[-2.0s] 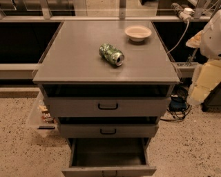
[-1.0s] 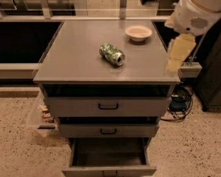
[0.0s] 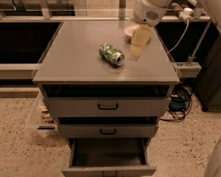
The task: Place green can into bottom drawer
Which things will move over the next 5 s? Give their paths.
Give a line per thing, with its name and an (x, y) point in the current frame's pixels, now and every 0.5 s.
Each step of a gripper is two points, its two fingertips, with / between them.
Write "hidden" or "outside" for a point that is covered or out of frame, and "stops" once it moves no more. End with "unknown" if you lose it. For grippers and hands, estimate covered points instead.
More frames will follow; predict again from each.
green can: (112, 55) (112, 55) (112, 55) (112, 55) (112, 55) (111, 54) (111, 54) (109, 52) (108, 52) (111, 52) (116, 50)
robot gripper: (134, 59)/(130, 19) (133, 60)/(135, 22) (128, 57)/(133, 24) (120, 59)/(127, 29) (112, 61)/(122, 34) (108, 63)/(117, 38) (105, 64)/(113, 43) (106, 62)/(109, 50) (106, 60)/(109, 52) (109, 60)/(112, 52) (114, 59)/(117, 50)

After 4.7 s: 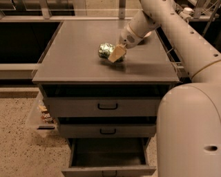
green can: (112, 53) (119, 49) (126, 45) (132, 55) (133, 63) (138, 81) (144, 102) (149, 116) (155, 128) (159, 137) (160, 139)
robot gripper: (110, 60)/(113, 52) (116, 58)/(119, 49) (122, 56)/(126, 45) (128, 66)/(132, 54) (128, 73)/(132, 62) (132, 91)/(136, 80) (139, 110)/(142, 101) (144, 123)/(146, 115) (149, 132)/(151, 128) (153, 139)/(154, 138) (152, 141)/(154, 140)

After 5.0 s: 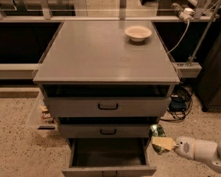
green can: (160, 139) (155, 144) (150, 149) (146, 150) (142, 151) (139, 152) (135, 153) (132, 153) (129, 153) (127, 153) (127, 153)
robot gripper: (152, 141)/(154, 140) (148, 145)/(150, 146) (144, 148)/(146, 151) (141, 149)/(142, 152) (137, 149)/(139, 153) (133, 150)/(135, 154) (130, 151)/(132, 156) (126, 150)/(128, 155) (124, 150)/(126, 155) (122, 150)/(124, 156) (121, 151)/(124, 156)

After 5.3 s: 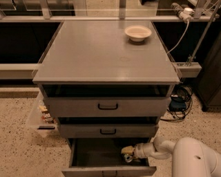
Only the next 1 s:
green can: (127, 153) (123, 154) (112, 156)
robot gripper: (121, 151)/(124, 156) (120, 149)/(126, 157) (119, 146)/(134, 160)

